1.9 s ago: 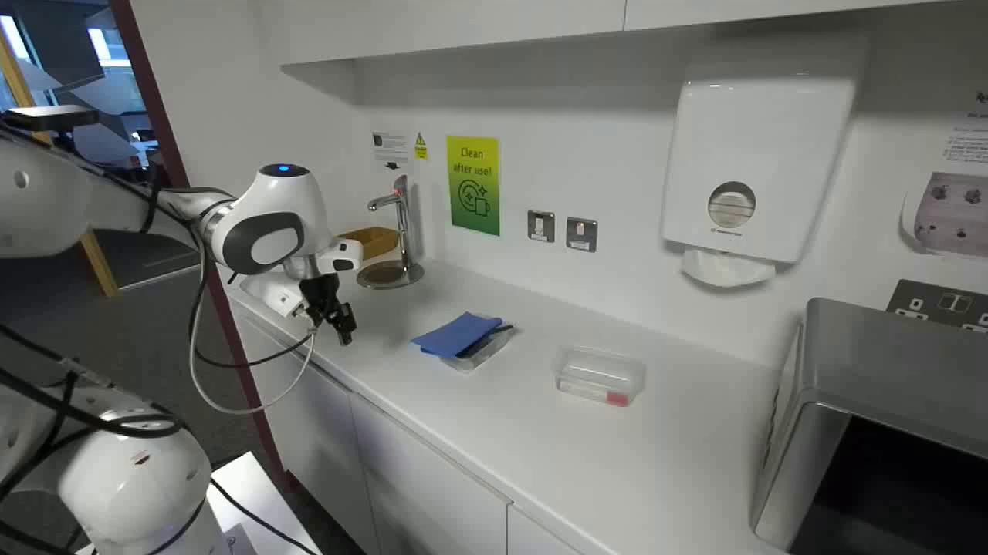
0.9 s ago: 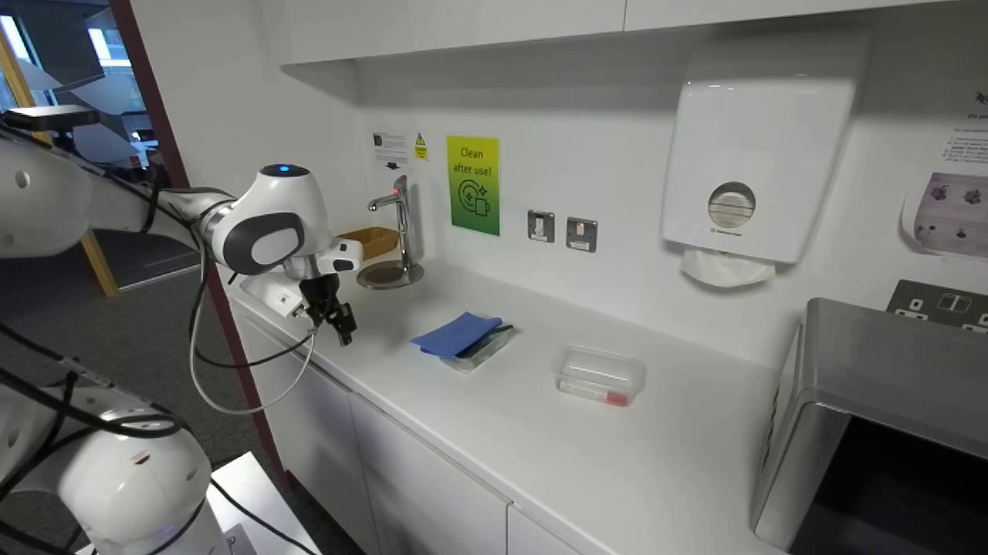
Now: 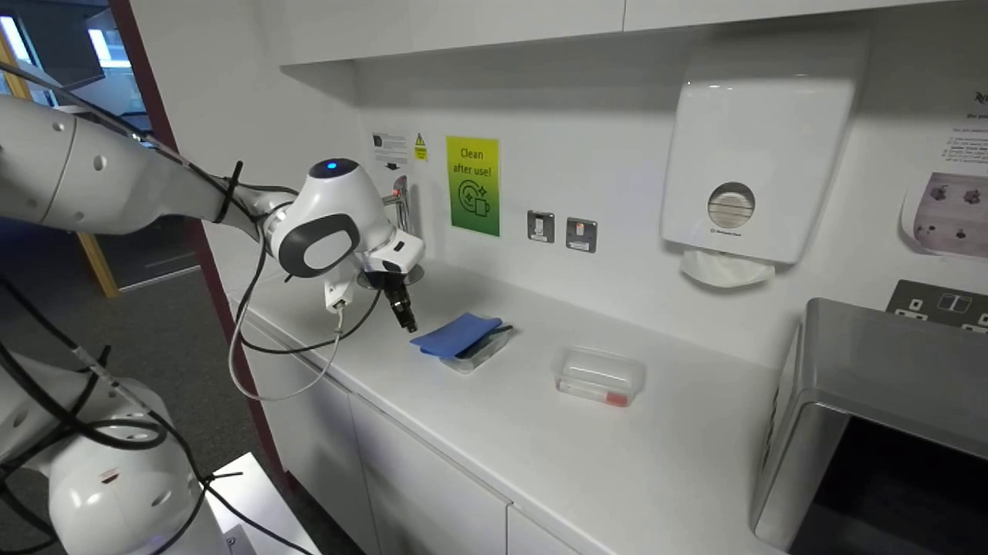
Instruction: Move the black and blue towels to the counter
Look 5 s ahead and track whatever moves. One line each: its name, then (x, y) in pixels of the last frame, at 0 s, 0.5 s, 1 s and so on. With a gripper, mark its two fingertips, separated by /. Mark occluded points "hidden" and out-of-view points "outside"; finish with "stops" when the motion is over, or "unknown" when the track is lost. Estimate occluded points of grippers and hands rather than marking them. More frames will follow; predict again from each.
blue towel: (457, 335) (457, 335) (457, 335) (457, 335) (458, 335) (459, 335) (462, 336) (464, 336) (469, 333) (474, 318) (477, 300)
gripper: (415, 329)/(406, 300) (418, 323)/(421, 292) (411, 332)/(415, 301) (419, 335)/(423, 303) (428, 349)/(432, 317) (428, 350)/(431, 318) (436, 355)/(439, 322) (445, 357)/(448, 324) (447, 356)/(449, 332) (450, 347)/(450, 343) (454, 324)/(454, 323)

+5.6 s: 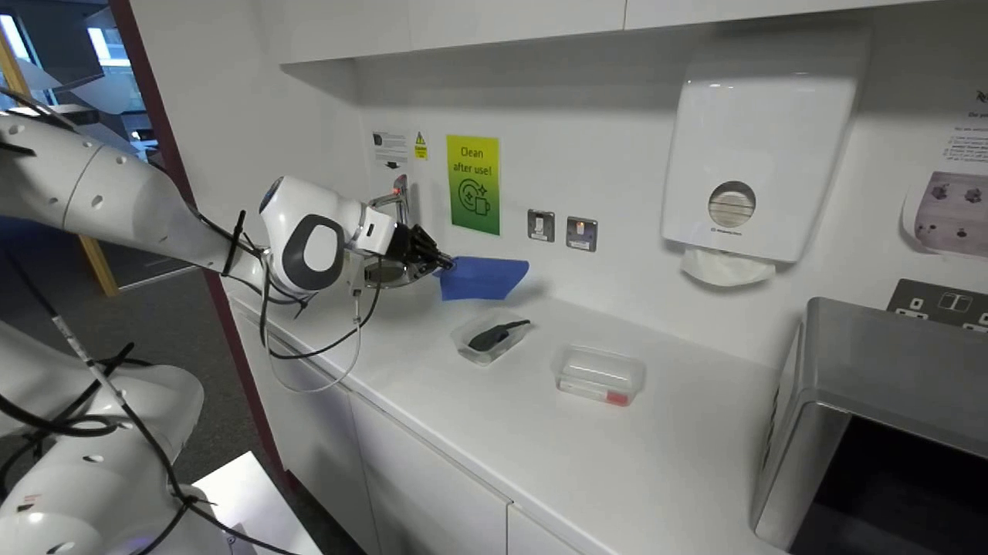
blue towel: (482, 277) (460, 284) (438, 290) (416, 306) (394, 327) (391, 336) stops
gripper: (452, 264)/(452, 263) (431, 246)/(430, 245) (412, 266)/(412, 266) (403, 296)/(403, 296) (380, 340)/(380, 339) (384, 345)/(388, 331) (373, 320)/(371, 296) (346, 305)/(339, 286) stops

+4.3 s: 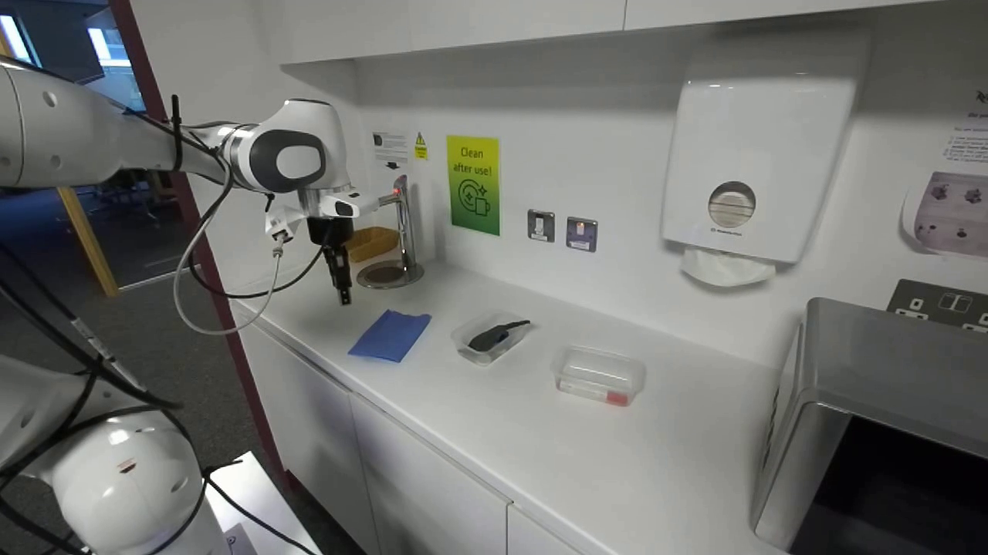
gripper: (349, 305)/(341, 287) (349, 305)/(341, 287) (349, 305)/(341, 287) (355, 308)/(345, 292) (431, 310)/(402, 301) (487, 313)/(451, 290) (494, 326)/(461, 297) (493, 324)/(460, 295) (493, 326)/(461, 297) (515, 328)/(488, 295) (525, 332)/(501, 299)

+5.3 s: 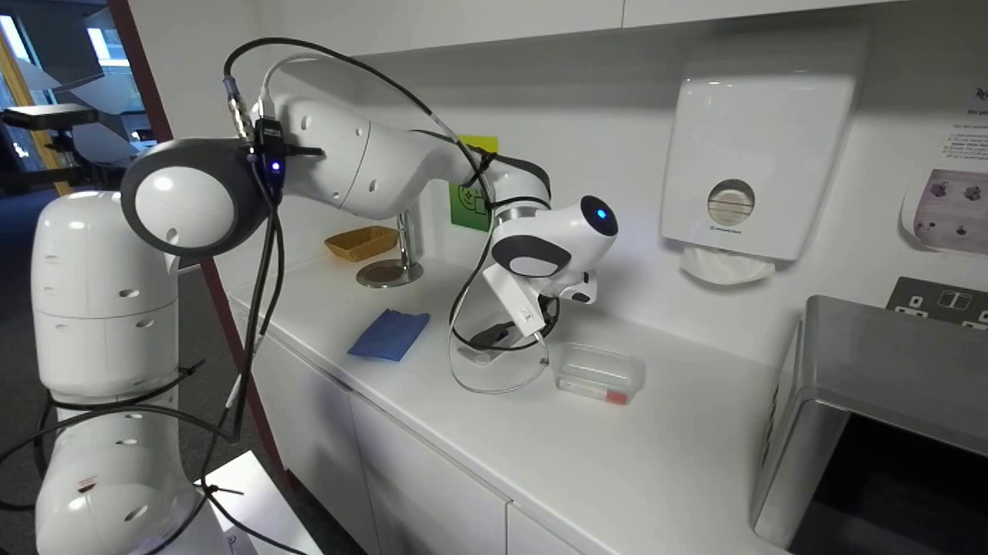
black towel: (496, 335) (496, 335) (496, 335) (496, 335) (494, 335) (493, 335) (491, 335) (488, 332) (479, 318) (467, 300) (452, 287)
gripper: (524, 337)/(501, 303) (515, 331)/(492, 299) (513, 331)/(491, 299) (509, 331)/(488, 299) (503, 331)/(483, 300) (502, 333)/(481, 302) (498, 335)/(482, 309) (493, 328)/(489, 321) (494, 319)/(493, 318) (484, 295)/(483, 294) (459, 278)/(458, 277)

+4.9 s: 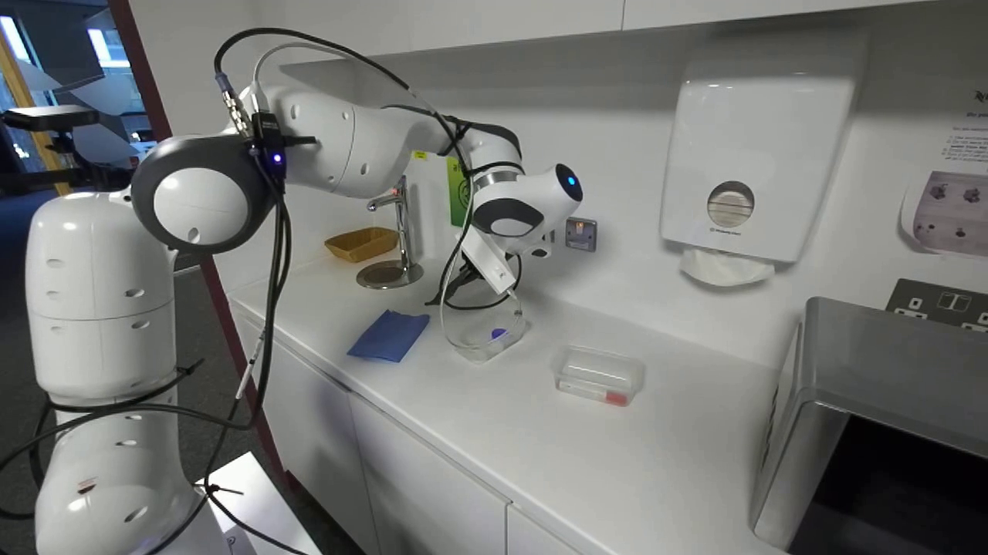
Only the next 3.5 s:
black towel: (457, 285) (423, 299) (401, 319) (400, 331) (406, 341) stops
gripper: (463, 278)/(462, 277) (429, 289)/(428, 288) (412, 305)/(412, 304) (410, 317)/(408, 314) (428, 325)/(411, 307) (449, 297)/(417, 281) (438, 290)/(405, 280) (405, 313)/(371, 308)

